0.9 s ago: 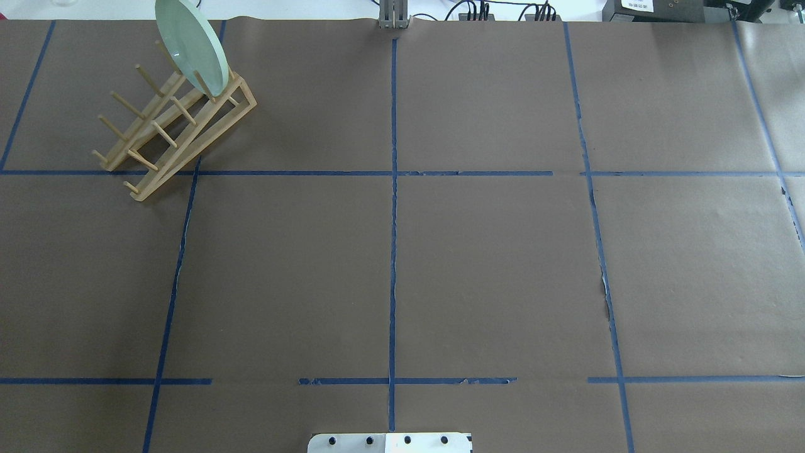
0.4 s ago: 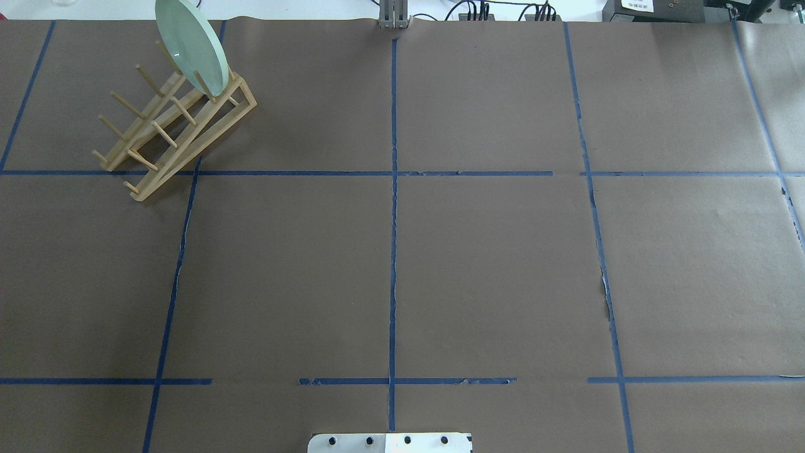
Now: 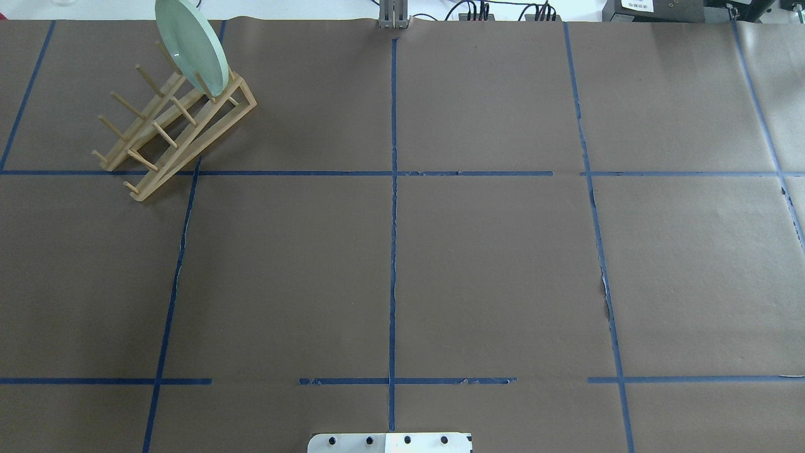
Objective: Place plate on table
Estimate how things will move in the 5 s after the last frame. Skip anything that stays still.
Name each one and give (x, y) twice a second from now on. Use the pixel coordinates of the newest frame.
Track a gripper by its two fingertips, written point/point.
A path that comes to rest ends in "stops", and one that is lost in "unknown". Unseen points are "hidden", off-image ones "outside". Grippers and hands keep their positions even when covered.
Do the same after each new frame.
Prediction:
pale green plate: (192, 44) (192, 44) (192, 44) (192, 44) (192, 44) (192, 44) (192, 44) (192, 44) (193, 42) (196, 33) (199, 26)
robot's left gripper: outside outside outside (77, 36)/outside (135, 32)/outside (169, 33)/outside (182, 16)/outside (180, 14)/outside (182, 4)/outside outside outside

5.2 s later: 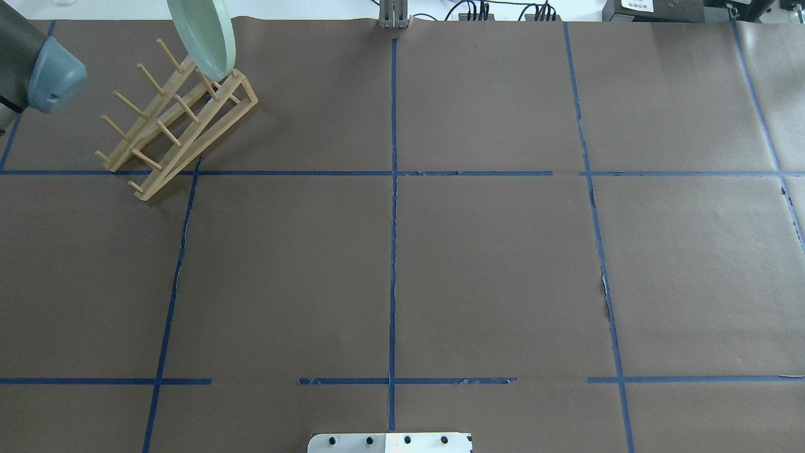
pale green plate: (201, 23) (244, 113) (266, 232) (268, 255) stops
robot's left gripper: outside (281, 110)/(282, 109) (307, 213)/(308, 213) (312, 239)/(314, 239) (269, 218)/(314, 212) (129, 120)/(183, 129) outside outside outside outside outside

